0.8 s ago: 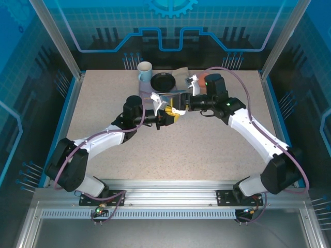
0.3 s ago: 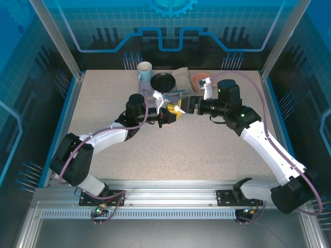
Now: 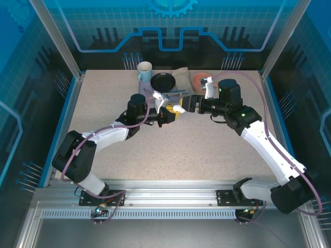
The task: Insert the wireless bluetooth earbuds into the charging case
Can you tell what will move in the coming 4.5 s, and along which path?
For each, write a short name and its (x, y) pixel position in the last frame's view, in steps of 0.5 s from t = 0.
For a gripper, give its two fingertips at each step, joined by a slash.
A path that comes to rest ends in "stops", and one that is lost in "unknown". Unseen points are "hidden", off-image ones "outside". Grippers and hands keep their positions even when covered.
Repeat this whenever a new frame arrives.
white earbud charging case: (179, 109) (187, 111) (189, 121) (188, 122) stops
robot's left gripper: (178, 111)/(179, 113) (185, 114)/(187, 115) (187, 124)/(190, 124) (183, 129)/(190, 127) (176, 128)/(191, 124) (145, 92)/(164, 96) (109, 114)/(128, 115) (110, 119)/(127, 120) (110, 116)/(126, 117) (110, 116)/(126, 117)
robot's right gripper: (181, 101)/(189, 102) (203, 109)/(213, 114) (209, 113)/(218, 119) (210, 112)/(219, 118) (212, 112)/(223, 118) (225, 105)/(243, 112) (226, 120)/(245, 123) (215, 117)/(233, 114) (212, 117)/(229, 114) (212, 117)/(229, 114)

